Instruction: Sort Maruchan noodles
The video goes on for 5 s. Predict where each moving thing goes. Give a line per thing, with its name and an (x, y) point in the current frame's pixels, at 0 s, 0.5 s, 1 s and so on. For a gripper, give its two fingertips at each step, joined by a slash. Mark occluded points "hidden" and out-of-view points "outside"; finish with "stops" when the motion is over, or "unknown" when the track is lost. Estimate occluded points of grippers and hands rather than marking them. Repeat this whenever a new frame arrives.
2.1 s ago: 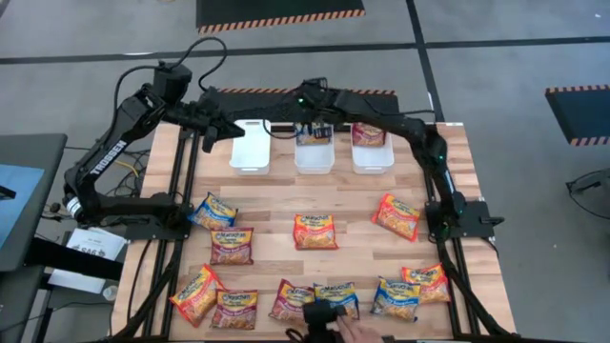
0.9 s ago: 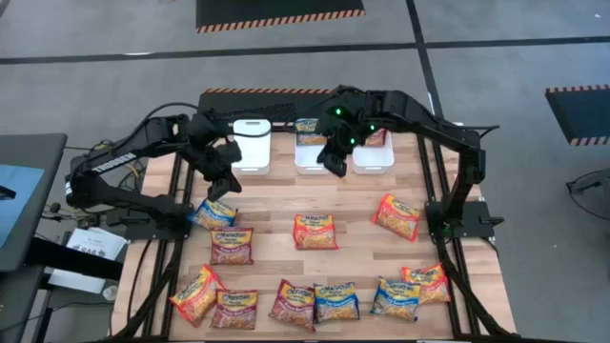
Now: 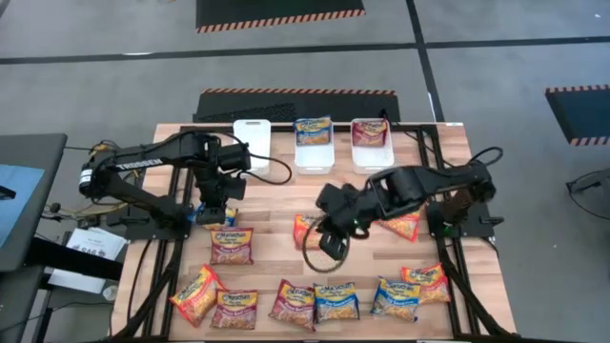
robot's left gripper: (224, 222)/(224, 223) (221, 222)/(221, 224) (220, 223)/(220, 225) (216, 229)/(216, 231) (220, 220)/(220, 222) (222, 215)/(222, 216) (215, 214)/(216, 216) (215, 209)/(219, 215) (244, 212)/(247, 218) (265, 213)/(268, 217) (282, 216)/(285, 218)
robot's right gripper: (318, 231)/(320, 227) (356, 248)/(360, 244) (367, 233)/(371, 230) (349, 215)/(352, 211) (349, 197)/(352, 195) (330, 195)/(330, 192) (323, 191)/(323, 188) (334, 194)/(335, 187) (333, 210)/(337, 204) (338, 217)/(342, 211) (332, 216)/(337, 211)

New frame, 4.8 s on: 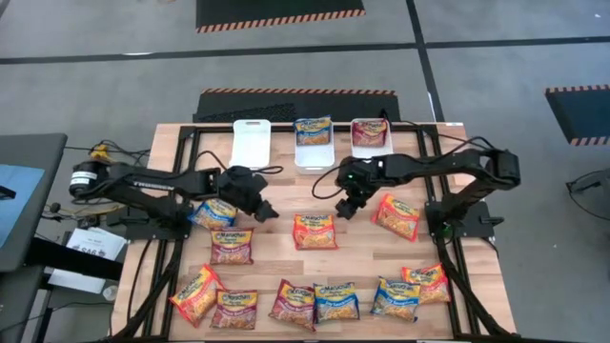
robot's left gripper: (276, 213)/(279, 215) (291, 224)/(294, 225) (296, 229)/(299, 230) (296, 227)/(299, 228) (296, 227)/(300, 228) (296, 227)/(299, 228) (297, 227)/(300, 228) (302, 225)/(303, 225) (303, 208)/(303, 209) (303, 208)/(303, 210) (303, 210)/(301, 215)
robot's right gripper: (337, 217)/(342, 212) (331, 217)/(337, 213) (330, 215)/(337, 213) (332, 220)/(340, 218) (328, 219)/(337, 218) (317, 227)/(324, 226) (321, 229)/(322, 229) (323, 225)/(323, 225) (333, 228)/(333, 228) (328, 228)/(328, 228) (326, 226)/(326, 226)

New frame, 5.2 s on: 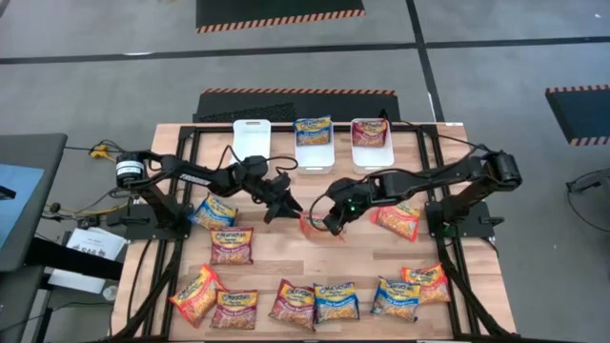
orange Maruchan noodle packet: (322, 228) (322, 229) (319, 229) (316, 227) (315, 226) (309, 219) (300, 204) (279, 159) (259, 124) (249, 108) (247, 119)
robot's left gripper: (303, 210)/(301, 216) (307, 210)/(304, 218) (306, 209)/(304, 216) (304, 218)/(300, 225) (306, 221)/(305, 223) (305, 222)/(305, 222) (291, 203)/(291, 203) (268, 156)/(268, 156) (248, 126)/(248, 126) (241, 108)/(241, 108) (241, 116)/(241, 116)
robot's right gripper: (324, 223)/(324, 223) (323, 225)/(323, 225) (323, 226)/(323, 226) (317, 219)/(317, 219) (316, 217)/(316, 217) (313, 218)/(316, 215) (318, 195)/(321, 189) (331, 168)/(332, 160) (333, 155)/(335, 148) (334, 147)/(338, 141) (334, 147)/(338, 141)

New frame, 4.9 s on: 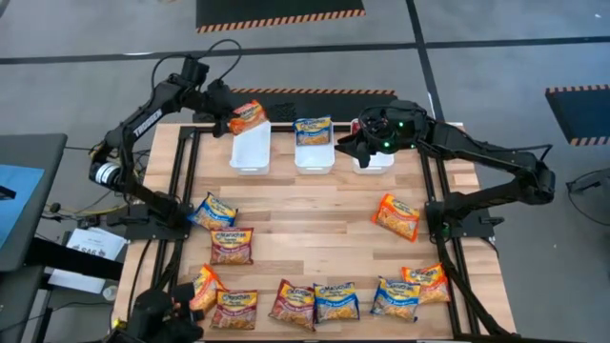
orange Maruchan noodle packet: (247, 117) (248, 128) (251, 126) (250, 128) (248, 132) stops
robot's left gripper: (240, 115)/(240, 115) (243, 125)/(243, 126) (244, 119)/(244, 119) (242, 122)/(243, 125) (240, 119)/(242, 124) (246, 114)/(248, 118) (251, 105)/(253, 109) (269, 135)/(266, 140) (255, 169)/(253, 175) (235, 191)/(235, 196) (238, 211)/(240, 217)
robot's right gripper: (334, 147)/(337, 141) (335, 142)/(339, 136) (335, 142)/(339, 136) (335, 142)/(339, 137) (335, 142)/(339, 137) (335, 142)/(339, 137) (335, 139)/(338, 133) (332, 130)/(332, 124) (349, 128)/(342, 117) (339, 159)/(331, 149) (340, 182)/(331, 170)

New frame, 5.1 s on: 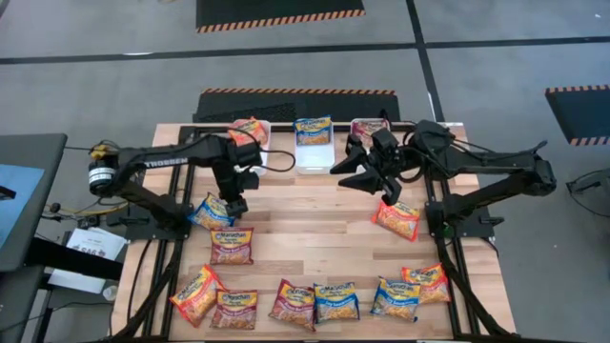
maroon Maruchan noodle packet: (232, 246) (232, 246) (232, 247) (231, 249) (231, 252) (231, 256) (241, 251) (258, 241) stops
robot's left gripper: (240, 212)/(242, 217) (244, 217)/(245, 222) (244, 225)/(245, 229) (242, 231)/(242, 235) (238, 239)/(239, 244) (239, 245)/(239, 246) (247, 245)/(247, 245) (262, 236)/(262, 236) stops
robot's right gripper: (340, 183)/(331, 171) (338, 184)/(330, 173) (338, 185)/(330, 173) (337, 186)/(329, 174) (337, 185)/(329, 174) (337, 185)/(329, 174) (337, 186)/(329, 175) (333, 224)/(328, 211) (303, 241)/(299, 228) (284, 243)/(282, 231) (277, 238)/(276, 226)

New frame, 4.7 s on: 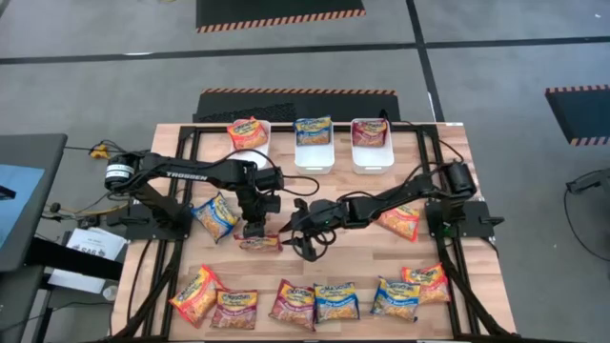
maroon Maruchan noodle packet: (258, 242) (259, 243) (259, 242) (257, 243) (256, 245) (267, 245) (281, 228) (299, 190) (321, 159) (356, 129) (371, 118)
robot's left gripper: (264, 237)/(264, 237) (265, 237)/(265, 237) (265, 236)/(265, 236) (265, 236)/(265, 236) (265, 236)/(265, 236) (277, 223)/(277, 223) (282, 204)/(282, 204) (280, 175)/(280, 175) (274, 150)/(274, 150) (272, 147)/(272, 147) (270, 132)/(270, 132)
robot's right gripper: (281, 243)/(280, 231) (277, 236)/(278, 224) (275, 243)/(275, 232) (266, 252)/(266, 241) (265, 246)/(265, 245) (278, 242)/(278, 242) (293, 225)/(293, 225) (306, 192)/(306, 192) (327, 163)/(327, 163) (361, 129)/(361, 129) (377, 121)/(377, 121)

